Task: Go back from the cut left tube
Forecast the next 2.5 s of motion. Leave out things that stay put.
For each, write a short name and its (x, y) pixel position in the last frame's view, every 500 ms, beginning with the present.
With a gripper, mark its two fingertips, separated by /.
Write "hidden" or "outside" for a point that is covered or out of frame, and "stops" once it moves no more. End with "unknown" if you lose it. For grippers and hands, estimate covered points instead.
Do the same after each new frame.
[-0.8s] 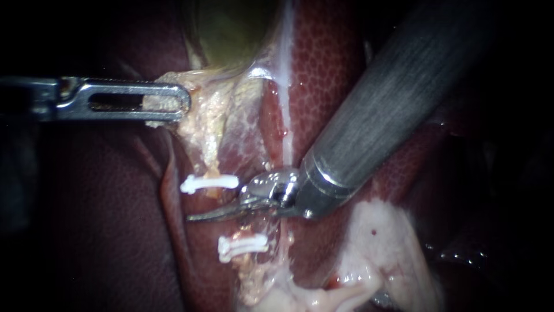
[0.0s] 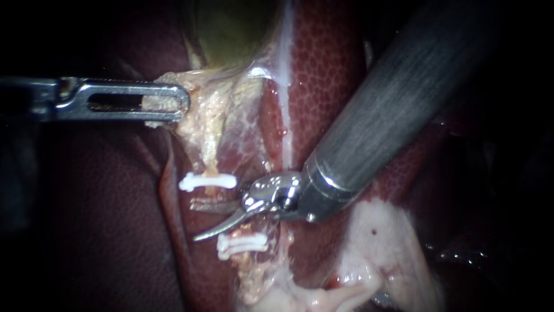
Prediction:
gallbladder with clipped duct: (216, 87) (215, 87) (215, 87) (215, 87) (221, 88) (235, 90)
duct stump with white clips: (245, 261) (245, 262) (245, 262) (245, 262) (250, 263) (258, 263)
left gripper (forceps): (190, 101)/(187, 106) (189, 101)/(185, 106) (188, 100)/(184, 105) (189, 100)/(186, 105) (198, 103)/(194, 108) (229, 115)/(225, 120)
right gripper (scissors): (190, 205)/(193, 239) (201, 213)/(205, 247) (253, 199)/(261, 236) (310, 163)/(320, 207) (334, 149)/(345, 196) (335, 148)/(346, 197)

